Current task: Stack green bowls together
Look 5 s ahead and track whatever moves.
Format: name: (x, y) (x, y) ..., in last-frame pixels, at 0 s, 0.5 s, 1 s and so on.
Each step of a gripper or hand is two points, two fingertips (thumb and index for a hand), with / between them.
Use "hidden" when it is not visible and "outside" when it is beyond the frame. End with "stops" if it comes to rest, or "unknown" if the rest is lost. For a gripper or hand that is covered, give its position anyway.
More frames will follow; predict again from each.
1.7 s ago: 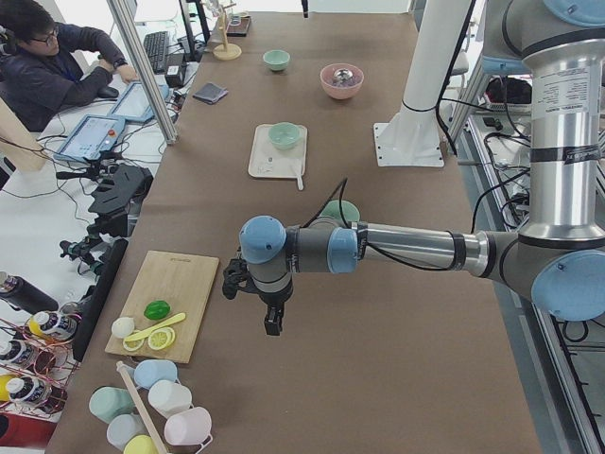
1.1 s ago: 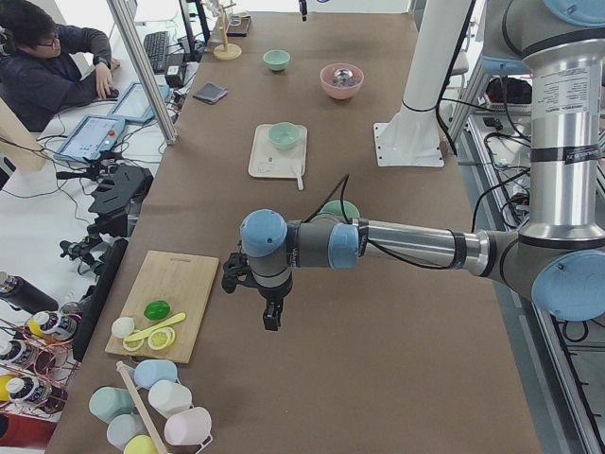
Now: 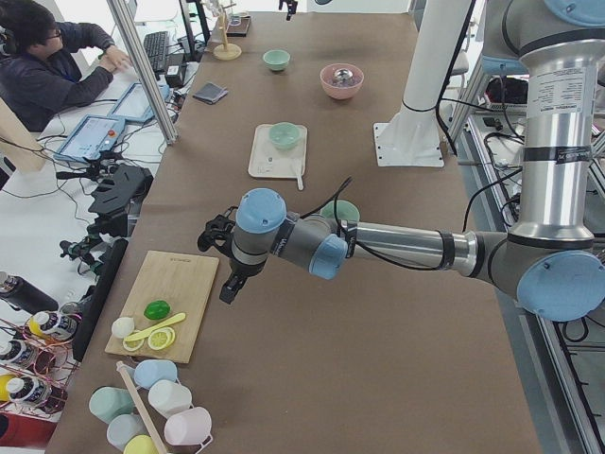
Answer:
green bowl: (339, 216) (339, 216) (339, 216) (339, 216) (339, 216) (339, 216) (339, 216) (339, 216) (339, 216) (339, 216) (332, 203)
hand on the left: (113, 62)/(107, 56) (104, 67)/(96, 63) (94, 71)/(86, 71) (84, 75)/(75, 78) (83, 75)/(73, 79) (83, 75)/(73, 78) (83, 75)/(73, 78) (83, 75)/(73, 78) (83, 74)/(73, 78) (83, 74)/(73, 78) (89, 70)/(82, 72)
hand on the right: (123, 67)/(130, 63) (121, 65)/(129, 64) (119, 62)/(127, 64) (117, 60)/(126, 64) (117, 59)/(124, 61) (116, 57)/(123, 57) stops
robot's left gripper: (231, 298)/(251, 270) (240, 289)/(259, 261) (269, 268)/(281, 239) (295, 247)/(304, 221) (316, 238)/(324, 216) (326, 240)/(335, 220) (330, 232)/(332, 226) stops

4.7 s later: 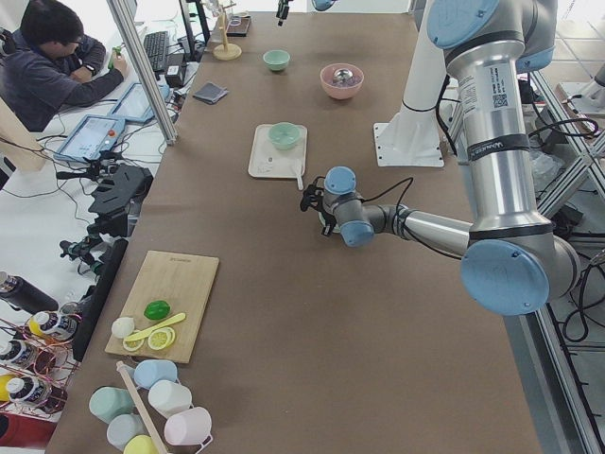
green bowl: (339, 216) (328, 196) (317, 176) (306, 156) (297, 145) (288, 136) (279, 126) (279, 126) (281, 128) stops
hand on the left: (83, 74)/(73, 78) (93, 68)/(87, 69) (102, 63)/(102, 61) (111, 57)/(116, 53) stops
robot's left gripper: (329, 230)/(330, 228) (330, 224)/(330, 223) (322, 213)/(323, 212) (301, 172)/(301, 171) (291, 139)/(291, 138) (276, 133)/(276, 132) (276, 133)/(276, 133) (281, 136)/(281, 135) (283, 137)/(283, 136) stops

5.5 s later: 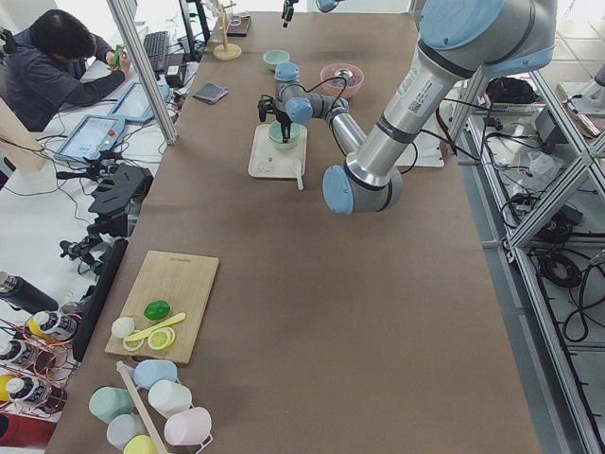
robot's left gripper: (285, 143)/(285, 142) (285, 143)/(285, 143) (285, 144)/(285, 143) (285, 143)/(285, 134) (279, 145)/(281, 127) (255, 181)/(263, 162) (264, 224)/(271, 201) (266, 225)/(273, 201) (266, 225)/(273, 201) (266, 226)/(273, 202) (272, 239)/(278, 215)
robot's right gripper: (285, 28)/(284, 20) (285, 28)/(284, 20) (285, 28)/(284, 20) (285, 28)/(284, 20) (285, 31)/(284, 23) (279, 41)/(279, 32) (275, 52)/(275, 43) (278, 56)/(279, 48) (280, 56)/(280, 53) (278, 54)/(278, 53) (272, 55)/(272, 55)

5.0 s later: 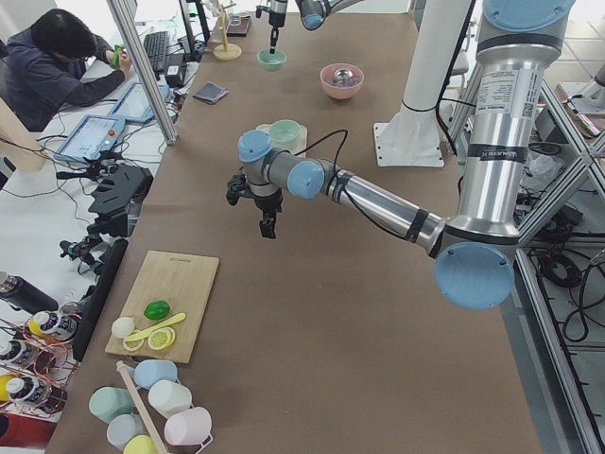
green bowl: (271, 60) (275, 78) (279, 96) (283, 112) (283, 118) (283, 123) (283, 125) stops
robot's left gripper: (272, 238)/(278, 214) (263, 271)/(271, 245) (254, 317)/(262, 286) (254, 346)/(262, 312) (257, 351)/(265, 317) (261, 353)/(268, 319) stops
robot's right gripper: (272, 54)/(272, 54) (266, 71)/(266, 70) (276, 91)/(276, 90) (281, 104)/(281, 103) (282, 110)/(282, 110) (281, 114)/(280, 113) (280, 116)/(280, 116) (281, 118)/(281, 118) (281, 119)/(281, 119) (281, 122)/(281, 118) (279, 123)/(279, 112)

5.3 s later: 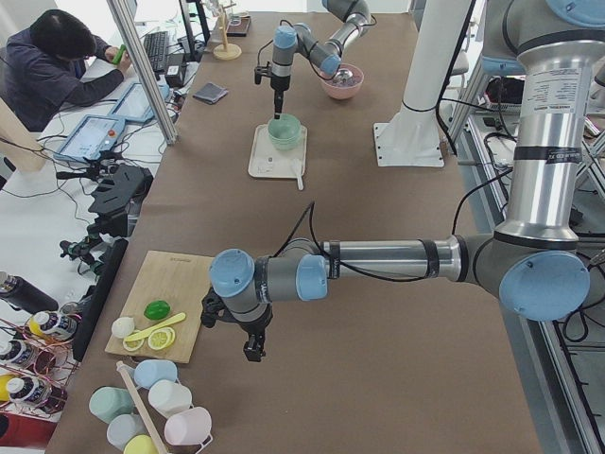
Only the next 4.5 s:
robot's left gripper: (262, 353)/(269, 318) (264, 355)/(271, 320) (269, 351)/(274, 316) (271, 325)/(271, 291) (268, 316)/(268, 283) (266, 316)/(267, 282) (263, 313)/(265, 279) (262, 313)/(264, 279) (262, 316)/(264, 283) (262, 318)/(264, 285)
robot's right gripper: (276, 119)/(276, 107) (270, 97)/(268, 84) (269, 69)/(267, 58) (282, 43)/(279, 32) (302, 23)/(299, 13) (315, 17)/(314, 9) stops

